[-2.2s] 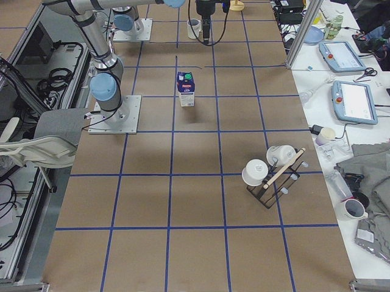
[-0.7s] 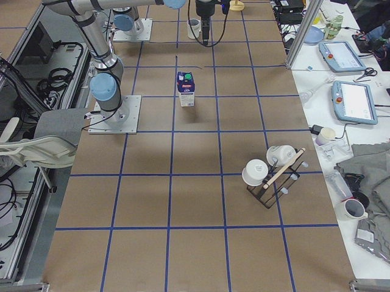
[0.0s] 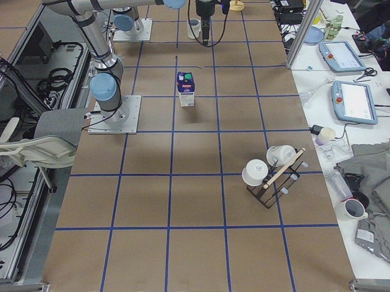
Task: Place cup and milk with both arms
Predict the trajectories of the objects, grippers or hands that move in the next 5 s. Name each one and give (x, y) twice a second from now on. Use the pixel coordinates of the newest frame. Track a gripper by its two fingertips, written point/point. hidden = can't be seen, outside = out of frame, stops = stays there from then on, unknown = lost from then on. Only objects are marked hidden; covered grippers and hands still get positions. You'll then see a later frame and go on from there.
white cup: (194, 29) (194, 29) (194, 29) (194, 29) (194, 29) (194, 30) (195, 34) (196, 38) hidden hidden hidden
left gripper: outside outside outside outside outside (193, 26)/(193, 23) (194, 30)/(194, 27) (195, 36)/(195, 33) (195, 44)/(195, 41) (196, 52)/(196, 49) (203, 34)/(203, 30)
right gripper: (205, 45)/(205, 39) (205, 45)/(205, 39) (205, 45)/(205, 39) (205, 45)/(205, 39) (205, 45)/(205, 39) (205, 45)/(205, 39) (205, 46)/(205, 40) (204, 50)/(204, 44) (200, 62)/(200, 55) (195, 74)/(196, 67) (191, 81)/(192, 74)

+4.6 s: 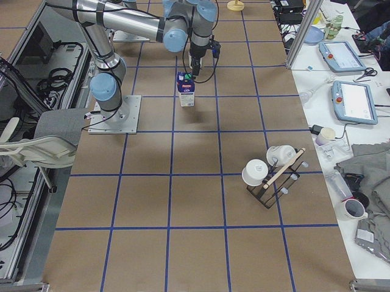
blue and white milk carton: (186, 89) (186, 89) (186, 89) (187, 88) (190, 79) (194, 71) (196, 66) stops
left gripper: (196, 54)/(196, 51) (205, 28)/(205, 25) outside outside outside outside outside outside outside outside outside
right gripper: (194, 77)/(195, 70) (190, 82)/(191, 75) (188, 84)/(188, 78) (188, 81)/(188, 77) (192, 72)/(192, 68) (195, 63)/(195, 59) (197, 58)/(197, 53) (196, 57)/(196, 52) (196, 54)/(196, 49) (199, 42)/(199, 36) (202, 32)/(202, 26)

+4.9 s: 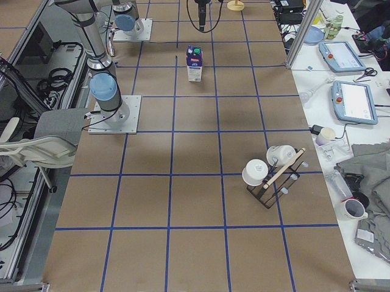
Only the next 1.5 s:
right gripper: (202, 32)/(202, 26) (205, 35)/(205, 29) (208, 38)/(208, 32) (210, 40)/(210, 34)

